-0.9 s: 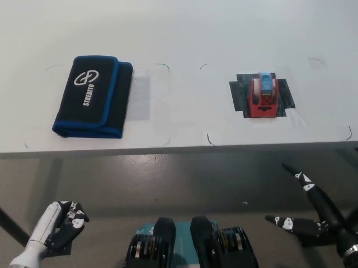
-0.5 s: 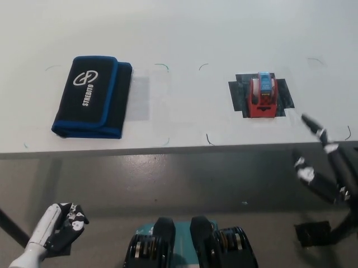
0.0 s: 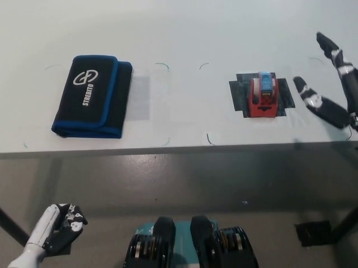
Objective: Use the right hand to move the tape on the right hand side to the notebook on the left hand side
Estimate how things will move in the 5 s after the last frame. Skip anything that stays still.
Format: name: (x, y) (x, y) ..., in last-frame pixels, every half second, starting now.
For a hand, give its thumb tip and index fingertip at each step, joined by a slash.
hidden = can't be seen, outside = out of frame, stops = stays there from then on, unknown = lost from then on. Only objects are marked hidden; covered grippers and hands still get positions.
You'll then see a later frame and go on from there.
red tape dispenser: (263, 96) (263, 96) (263, 96) (262, 96) (258, 96) (234, 99) (219, 102) (180, 112) (159, 118) stops
left white robot hand: (78, 214)/(73, 205) (78, 215)/(74, 206) (77, 214)/(73, 205) (76, 214)/(71, 204) (76, 213)/(71, 203) (78, 211)/(72, 201) (79, 208)/(73, 198) (83, 199)/(78, 189) (85, 197)/(80, 187) (85, 198)/(80, 188) (84, 201)/(79, 191)
right black robot hand: (295, 78)/(318, 33) (285, 47)/(302, 17) (268, 83)/(278, 53) (263, 86)/(273, 63) (253, 86)/(263, 67) (219, 86)/(233, 67) (197, 89)/(214, 69) (156, 100)/(172, 79) (134, 109)/(150, 84) (137, 110)/(151, 85) (181, 124)/(195, 92)

